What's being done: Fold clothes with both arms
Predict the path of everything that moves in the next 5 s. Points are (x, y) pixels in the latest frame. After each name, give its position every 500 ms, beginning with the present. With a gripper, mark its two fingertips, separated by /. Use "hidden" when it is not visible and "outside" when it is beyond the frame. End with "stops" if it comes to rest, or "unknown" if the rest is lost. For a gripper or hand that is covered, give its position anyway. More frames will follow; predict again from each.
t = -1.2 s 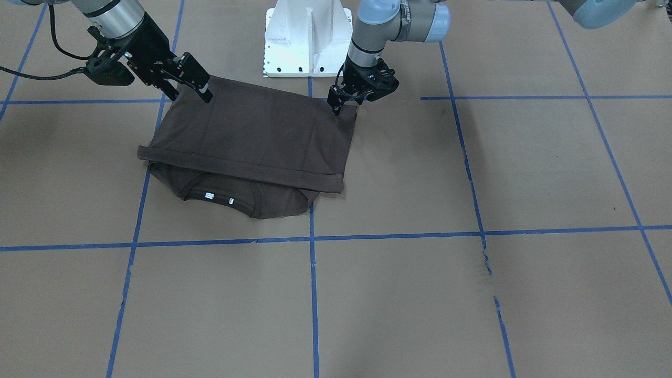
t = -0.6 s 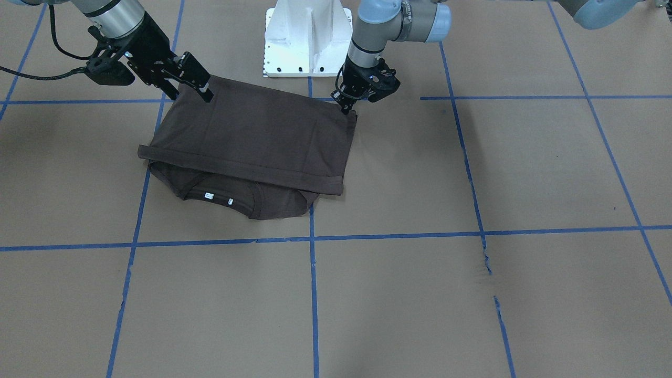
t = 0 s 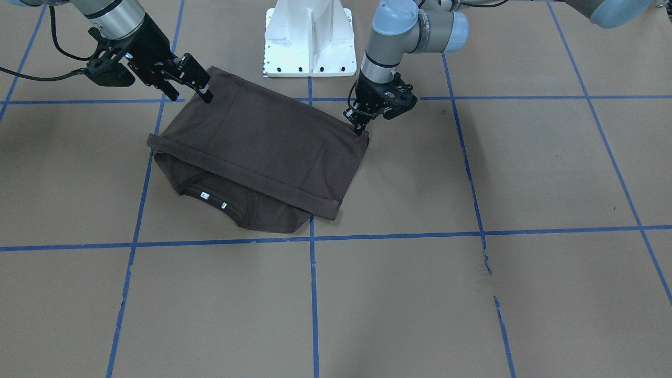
dark brown T-shirt: (258, 153) (274, 176) (291, 199) (307, 222) stops
robot's left gripper: (359, 135)/(358, 135) (390, 192)/(389, 193) (389, 261)/(389, 261) (371, 301)/(370, 301) (393, 314)/(370, 317) (417, 268)/(375, 268) (410, 219)/(369, 215) (413, 202)/(373, 196) (412, 195)/(373, 188) stops
robot's right gripper: (210, 101)/(178, 99) (211, 102)/(179, 100) (211, 102)/(180, 100) (219, 100)/(187, 99) (223, 106)/(191, 104) (236, 125)/(200, 123) (255, 128)/(217, 128) (275, 126)/(239, 126) (291, 133)/(257, 132) (283, 138)/(249, 136) (271, 142)/(237, 140)

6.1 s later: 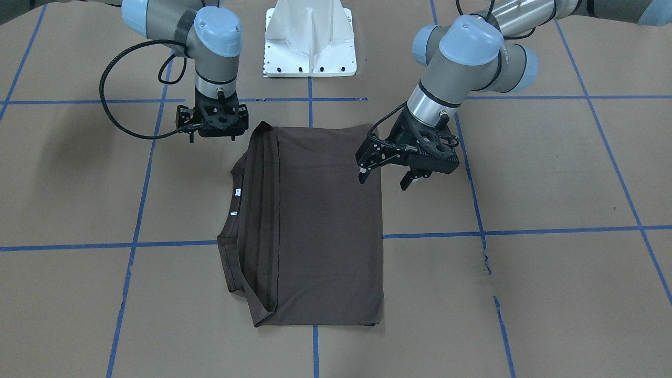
robot's left gripper: (400, 189)/(362, 182) (401, 189)/(363, 182) (400, 188)/(362, 181) (400, 188)/(362, 180) (400, 188)/(362, 180) (397, 188)/(359, 181) (388, 182)/(351, 176) stops
robot's right gripper: (231, 139)/(194, 141) (285, 147)/(250, 151) (289, 142)/(256, 146) (280, 144)/(247, 147) (275, 146)/(242, 148) (259, 152)/(225, 154) (207, 151)/(168, 153) (245, 168)/(205, 171) (280, 207)/(242, 212) (265, 211)/(228, 214) (243, 220)/(204, 223)

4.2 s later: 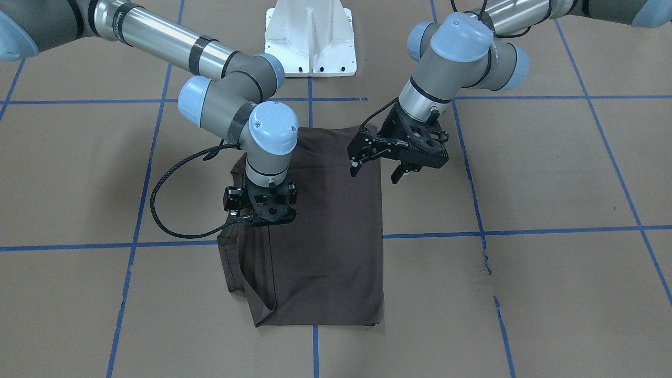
robot's left gripper: (391, 182)/(353, 175) (391, 182)/(353, 175) (389, 182)/(351, 174) (389, 176)/(352, 170) (380, 137)/(349, 139) (377, 117)/(351, 127) (382, 125)/(356, 137) (385, 133)/(361, 146) (380, 136)/(360, 146) stops
robot's right gripper: (277, 210)/(239, 214) (261, 212)/(224, 215) (228, 225)/(188, 228) (230, 215)/(187, 222) (250, 170)/(207, 176) (267, 137)/(226, 140) (271, 133)/(230, 135) stops

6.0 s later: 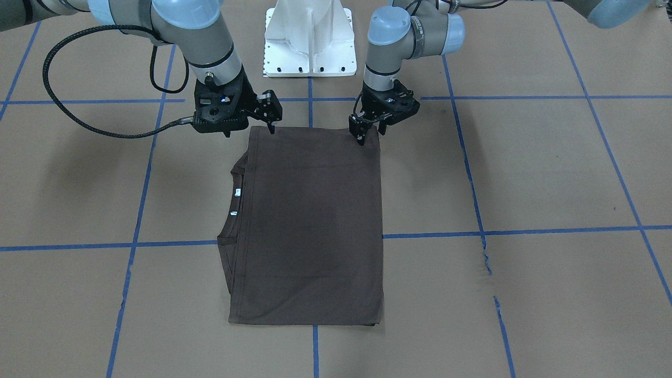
robot's left gripper: (380, 135)/(360, 145) (378, 134)/(359, 143) (368, 137)/(365, 139) (363, 132)/(363, 132) stops
robot's right gripper: (271, 131)/(231, 135) (271, 132)/(230, 135) (271, 132)/(230, 135) (267, 134)/(227, 136) (272, 135)/(239, 126) (273, 132)/(245, 118) (270, 139)/(243, 123) (272, 144)/(245, 128) stops

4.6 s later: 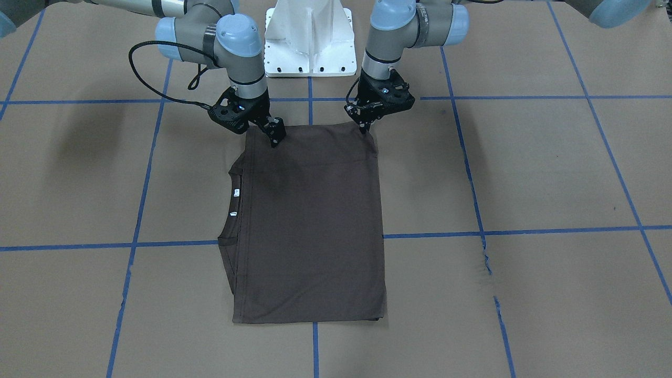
dark brown T-shirt: (307, 224) (307, 224) (307, 224) (307, 224) (307, 223) (307, 223) (311, 200) (316, 177) (320, 161) (320, 167) (322, 184)
robot's left gripper: (364, 133)/(363, 133) (363, 133)/(362, 133) (363, 133)/(362, 133) (363, 133)/(363, 133) (363, 133)/(363, 133) (363, 133)/(362, 133) (361, 125)/(360, 125) (363, 87)/(362, 87) (356, 61)/(355, 61) (366, 92)/(365, 92) (375, 128)/(374, 128)
robot's right gripper: (273, 146)/(247, 131) (274, 147)/(247, 133) (270, 148)/(244, 134) (269, 148)/(246, 135) (269, 145)/(254, 137) (267, 141)/(265, 140) (269, 132)/(267, 131) (273, 104)/(271, 103) (279, 92)/(278, 91) (269, 119)/(267, 118) (271, 153)/(269, 153)

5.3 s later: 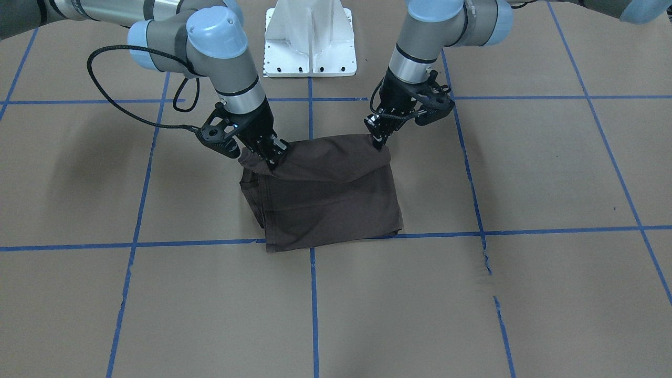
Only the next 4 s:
dark brown T-shirt: (323, 193) (326, 204) (328, 214) (331, 224) stops
robot's left gripper: (378, 148)/(377, 148) (380, 171)/(379, 171) (430, 250)/(423, 255) (472, 264)/(439, 280) (467, 244)/(432, 254) (481, 240)/(445, 248) (492, 241)/(456, 249) stops
robot's right gripper: (273, 167)/(272, 167) (279, 197)/(278, 196) (269, 271)/(254, 260) (248, 302)/(216, 279) (275, 264)/(236, 248) (334, 212)/(293, 206) (342, 218)/(304, 216) (333, 229)/(295, 227) (320, 254)/(281, 253)

